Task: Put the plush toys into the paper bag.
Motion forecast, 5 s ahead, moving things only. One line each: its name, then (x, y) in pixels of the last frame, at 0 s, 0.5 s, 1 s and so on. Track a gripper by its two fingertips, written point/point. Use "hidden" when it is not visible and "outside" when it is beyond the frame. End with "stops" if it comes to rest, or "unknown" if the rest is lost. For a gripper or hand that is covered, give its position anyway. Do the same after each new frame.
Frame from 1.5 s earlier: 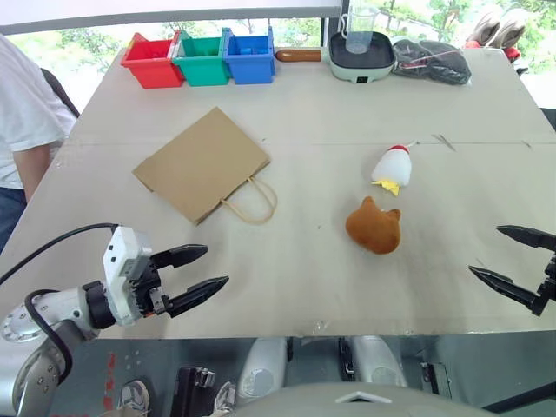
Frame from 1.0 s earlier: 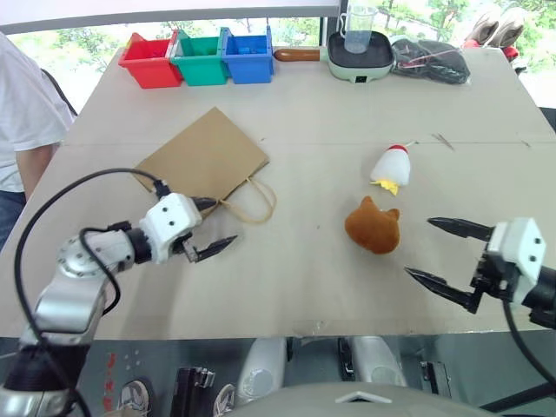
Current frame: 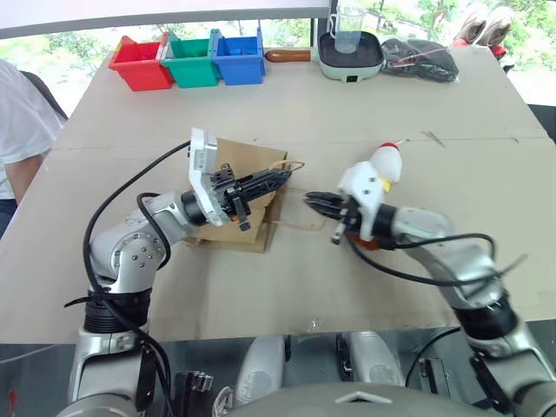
brown paper bag: (234, 195) (233, 194) (233, 193) (234, 193) (236, 191) (236, 191) (235, 204) (234, 207) (265, 191) (257, 193) (254, 191)
brown bear-head plush: (367, 224) (367, 222) (367, 221) (365, 214) (361, 200) (285, 199) (266, 211) (266, 212) (285, 178) hidden (256, 191)
white chicken plush: (383, 166) (382, 165) (381, 164) (381, 164) (381, 164) (382, 164) (382, 164) (380, 164) (400, 163) (321, 143) (392, 76)
left gripper: (290, 171)/(292, 174) (274, 161)/(275, 164) (257, 151)/(259, 153) (260, 146)/(262, 149) (273, 142)/(275, 145) (298, 149)/(301, 152) (275, 160)/(278, 163) (265, 145)/(268, 148) (238, 123)/(242, 126) (224, 146)/(228, 149) (216, 142)/(221, 145)
right gripper: (306, 194)/(304, 201) (296, 190)/(289, 204) (286, 186)/(273, 208) (304, 183)/(288, 207) (335, 184)/(325, 203) (277, 190)/(273, 203) (298, 179)/(286, 213) (363, 153)/(352, 176) (402, 154)/(391, 164) (325, 131)/(311, 149) (396, 67)/(381, 79)

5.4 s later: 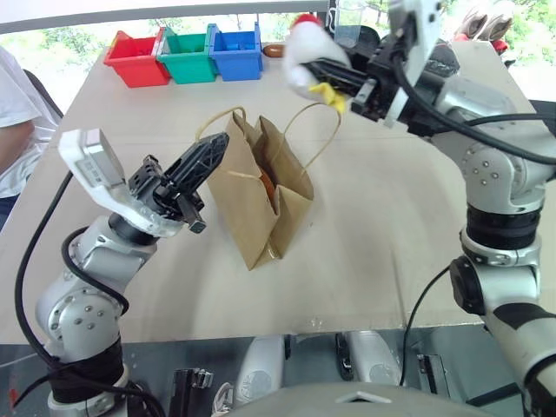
brown paper bag: (259, 189) (255, 189) (290, 173) (316, 174) (304, 176) (291, 178) (286, 178) (297, 171) (319, 178) (325, 177) (335, 165)
brown bear-head plush: (262, 191) hidden hidden hidden hidden hidden hidden hidden (336, 169) (337, 166) hidden
white chicken plush: (314, 62) (278, 176) (306, 152) (323, 143) (308, 157) (293, 171) (287, 174) (303, 159) (321, 172) (325, 171) (329, 156)
left gripper: (225, 133)/(229, 136) (222, 126)/(227, 129) (222, 135)/(227, 138) (226, 134)/(230, 136) (233, 126)/(237, 129) (241, 118)/(244, 121) (250, 118)/(254, 122) (249, 81)/(253, 85) (248, 97)/(254, 106) (267, 166)/(283, 186) (288, 186)/(309, 201)
right gripper: (323, 49)/(301, 64) (273, 163)/(266, 183) (308, 131)/(291, 157) (328, 115)/(305, 149) (349, 116)/(323, 149) (370, 117)/(342, 149) (321, 126)/(310, 138) (335, 88)/(329, 94) (360, 146)/(342, 165) (338, 196)/(329, 208) (316, 212)/(312, 218)

